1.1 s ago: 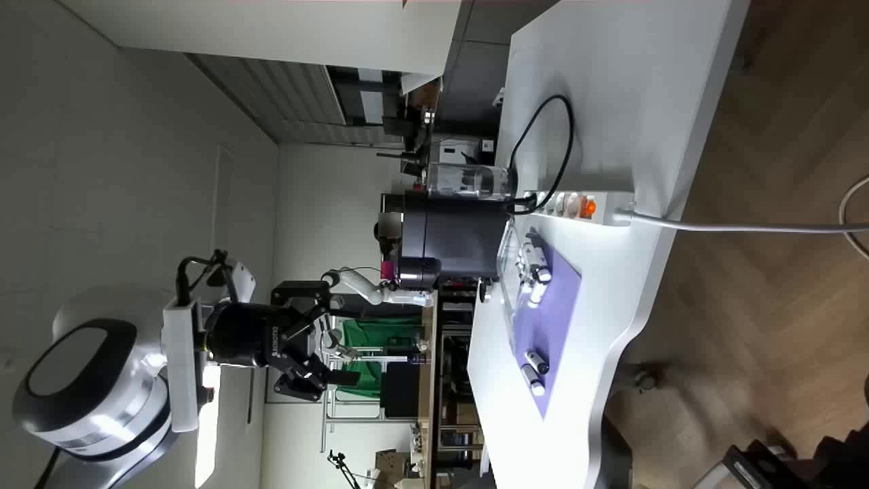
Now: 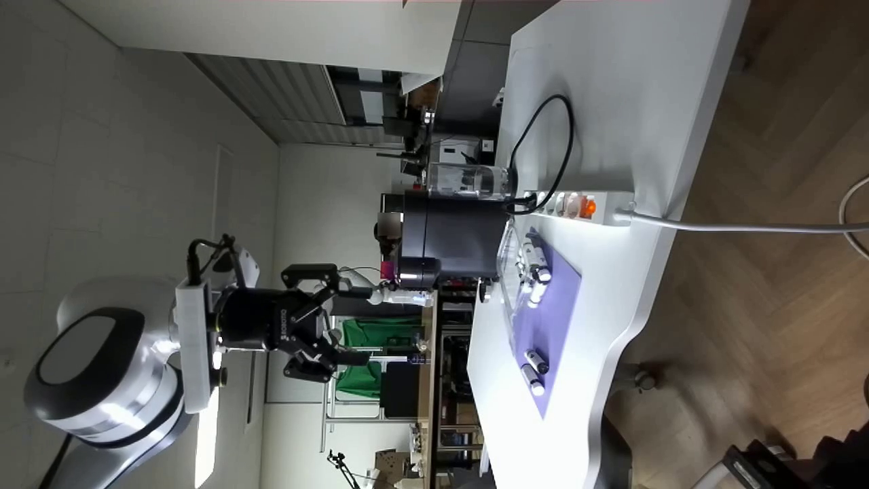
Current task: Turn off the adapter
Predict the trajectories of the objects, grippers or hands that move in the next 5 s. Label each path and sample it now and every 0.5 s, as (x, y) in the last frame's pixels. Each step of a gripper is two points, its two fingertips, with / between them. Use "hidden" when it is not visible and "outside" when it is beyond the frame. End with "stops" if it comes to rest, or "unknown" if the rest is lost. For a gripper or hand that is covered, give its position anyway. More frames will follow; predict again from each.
gripper: (371, 293)/(369, 355) (437, 223)/(437, 253) (494, 197)/(494, 198) (504, 191)/(504, 192) (517, 193)/(517, 194) (554, 185)/(554, 186) (569, 199)/(569, 200) (577, 206)/(577, 206) (585, 207)/(585, 207) (592, 207)/(592, 207) (593, 205)/(593, 205)

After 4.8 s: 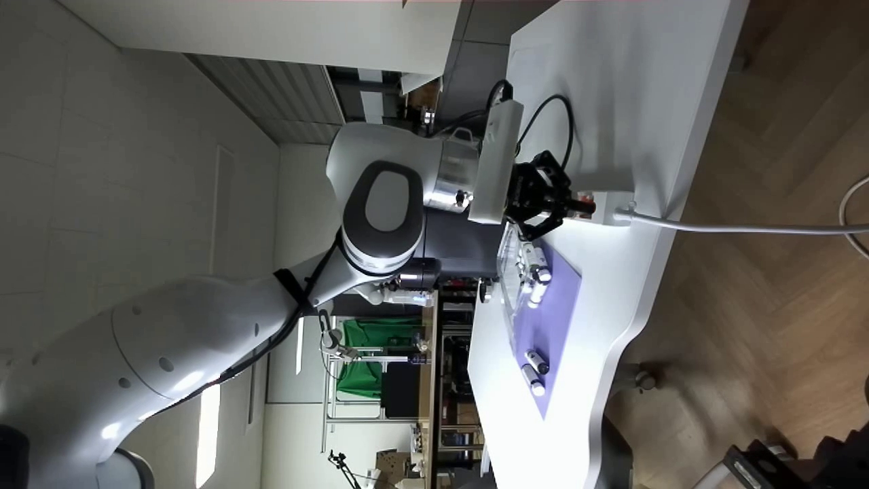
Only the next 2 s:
gripper: (592, 207)/(592, 208) (592, 204)/(592, 205) (582, 201)/(582, 201) (485, 182)/(485, 193) (459, 179)/(455, 224)

